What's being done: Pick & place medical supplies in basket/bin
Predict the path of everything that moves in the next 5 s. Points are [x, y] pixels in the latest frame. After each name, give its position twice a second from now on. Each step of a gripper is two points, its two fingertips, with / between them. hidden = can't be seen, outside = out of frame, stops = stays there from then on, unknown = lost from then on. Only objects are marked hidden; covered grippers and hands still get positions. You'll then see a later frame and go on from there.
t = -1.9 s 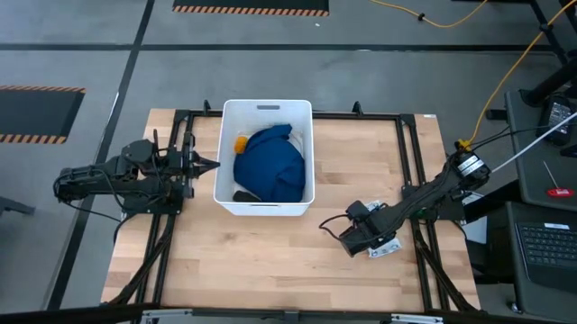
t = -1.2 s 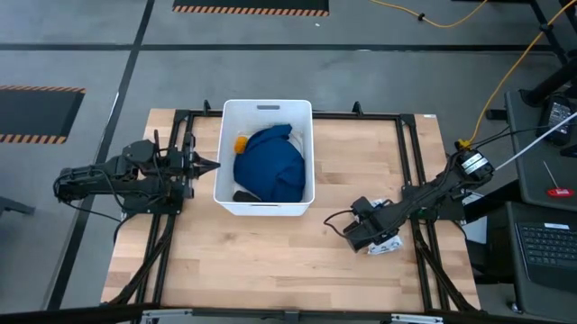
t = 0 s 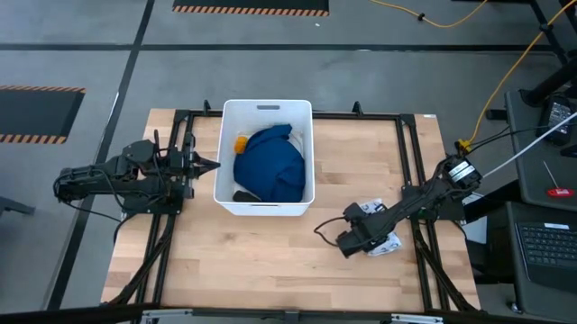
white patterned soft packet: [379, 228] [371, 228] [367, 217] [363, 207] [355, 183] [336, 155] [305, 138] [285, 133] [277, 134] [275, 134] [277, 142]
robot's right gripper: [362, 226]/[363, 225] [355, 227]/[355, 227] [358, 220]/[358, 220] [363, 204]/[363, 204] [357, 185]/[357, 185] [345, 161]/[345, 161] [310, 141]/[310, 141] [295, 138]/[295, 138] [282, 134]/[282, 134] [277, 130]/[277, 130] [274, 149]/[274, 149]

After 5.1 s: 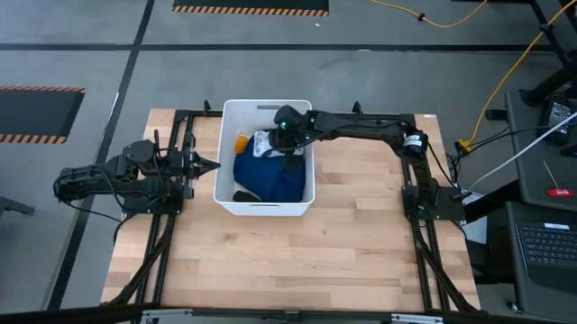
robot's left gripper: [221, 165]/[221, 166] [221, 165]/[221, 165] [221, 164]/[221, 164] [220, 156]/[220, 156] [211, 156]/[211, 156] [219, 161]/[219, 161] [223, 169]/[223, 169] [224, 172]/[224, 172] stops
robot's right gripper: [274, 149]/[274, 149] [276, 153]/[275, 145] [272, 136]/[271, 125] [290, 113]/[290, 113] [309, 117]/[309, 117] [327, 130]/[327, 130] [336, 141]/[336, 141] [339, 147]/[339, 147] [339, 155]/[339, 155] [352, 159]/[352, 159] [361, 167]/[361, 167]

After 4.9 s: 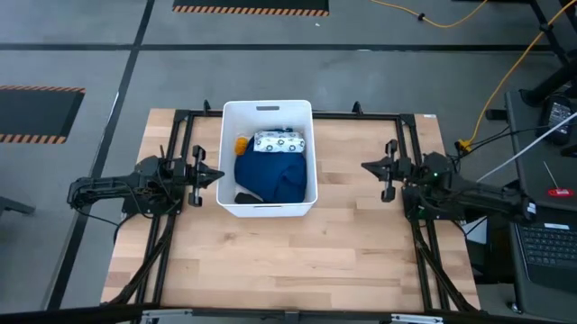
robot's right gripper: [362, 165]/[362, 165] [360, 168]/[360, 168] [360, 169]/[360, 168] [360, 180]/[360, 179] [361, 182]/[361, 182] [362, 185]/[362, 184] [363, 192]/[362, 191] stops

